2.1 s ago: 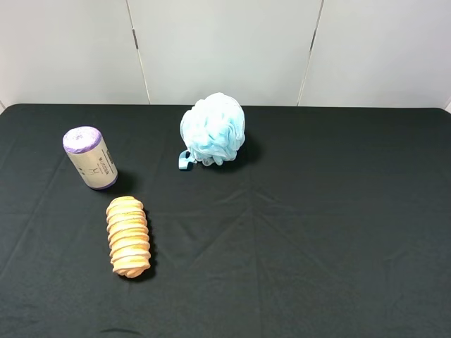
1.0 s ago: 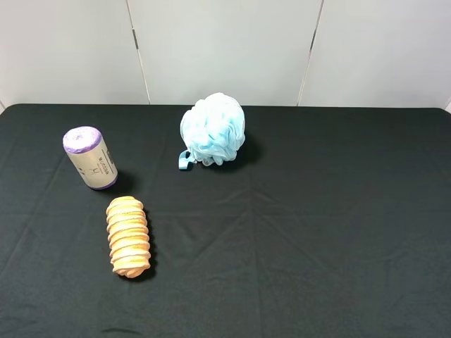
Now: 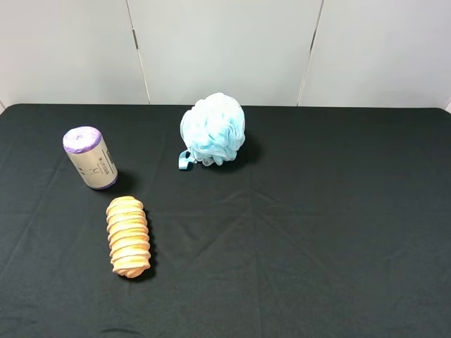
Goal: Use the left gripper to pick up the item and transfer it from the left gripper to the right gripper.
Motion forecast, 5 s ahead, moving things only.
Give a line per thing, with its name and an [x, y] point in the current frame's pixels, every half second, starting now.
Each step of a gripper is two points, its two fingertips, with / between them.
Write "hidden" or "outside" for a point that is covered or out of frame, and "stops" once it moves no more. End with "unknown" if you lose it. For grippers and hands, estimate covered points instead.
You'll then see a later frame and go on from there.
purple bag roll with beige label: [90, 158] [90, 158] [90, 158] [90, 158] [90, 158] [90, 158] [90, 158] [90, 158] [90, 158] [89, 154] [84, 126]
left gripper: outside outside outside outside [10, 152]/[44, 152] [36, 154]/[81, 158] [59, 157]/[112, 164] [64, 159]/[114, 165] [75, 161]/[106, 165] [74, 158]/[105, 162] [67, 127]/[101, 130]

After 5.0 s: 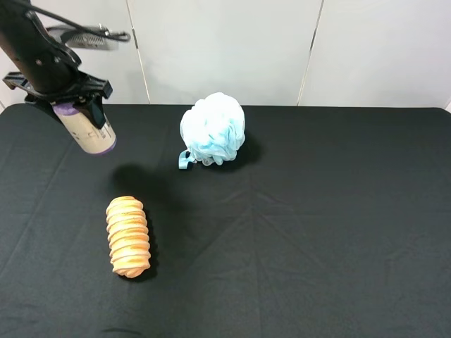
purple bag roll with beige label: [83, 123] [109, 119] [139, 120] [176, 123] [213, 124] [221, 121] [224, 119] [228, 113] [237, 100] [241, 94] [241, 92]
left gripper: [66, 125]/[101, 127] [91, 122]/[126, 120] [120, 124]/[154, 116] [156, 129]/[191, 116] [191, 131]/[227, 116] [199, 129]/[235, 112] [201, 127]/[237, 109] [205, 122]/[241, 102] [214, 113]/[250, 86] [219, 109]/[255, 79] [220, 108]/[256, 77]
right gripper: outside outside outside outside outside [443, 144]/[450, 84] [374, 140]/[395, 79] [282, 133]/[319, 72] [254, 128]/[291, 69] [237, 136]/[267, 80] [232, 135]/[262, 79]

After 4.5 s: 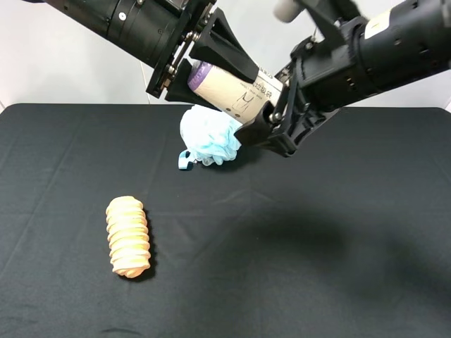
left gripper: [219, 108]/[255, 79] [220, 108]/[256, 77] [220, 107]/[257, 76] [220, 106]/[257, 75] [217, 112]/[268, 63] [216, 113]/[267, 65] [202, 109]/[250, 66] [148, 76]/[184, 24] [109, 54]/[138, 0] outside outside
right gripper: [236, 136]/[266, 80] [232, 135]/[262, 79] [231, 133]/[259, 81] [235, 129]/[257, 86] stops

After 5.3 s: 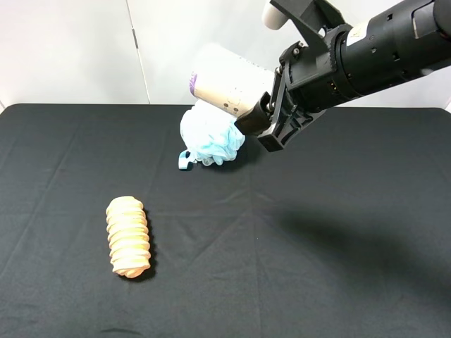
purple bag roll with beige label: [243, 87] [243, 87] [243, 87] [243, 87] [252, 96] [274, 108] [326, 107] [354, 121] [349, 149] [341, 171] [340, 176]
right gripper: [235, 126]/[256, 84] [235, 125]/[256, 84] [235, 125]/[256, 84] [235, 125]/[256, 84] [244, 132]/[266, 93] [267, 141]/[289, 105] [316, 136]/[339, 104] [342, 145]/[366, 118] [337, 170]/[361, 148] [329, 188]/[356, 170] [326, 189]/[360, 174]

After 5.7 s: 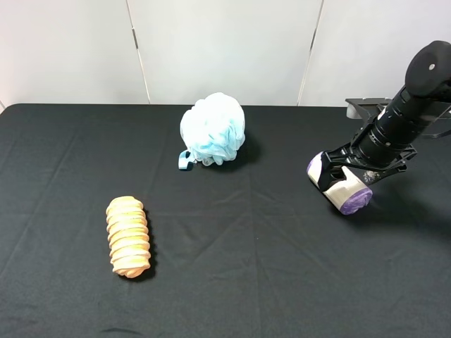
right gripper: [322, 189]/[366, 180] [326, 187]/[372, 178] [363, 190]/[401, 183] [399, 194]/[429, 188] [426, 196]/[450, 192] outside outside outside outside outside outside

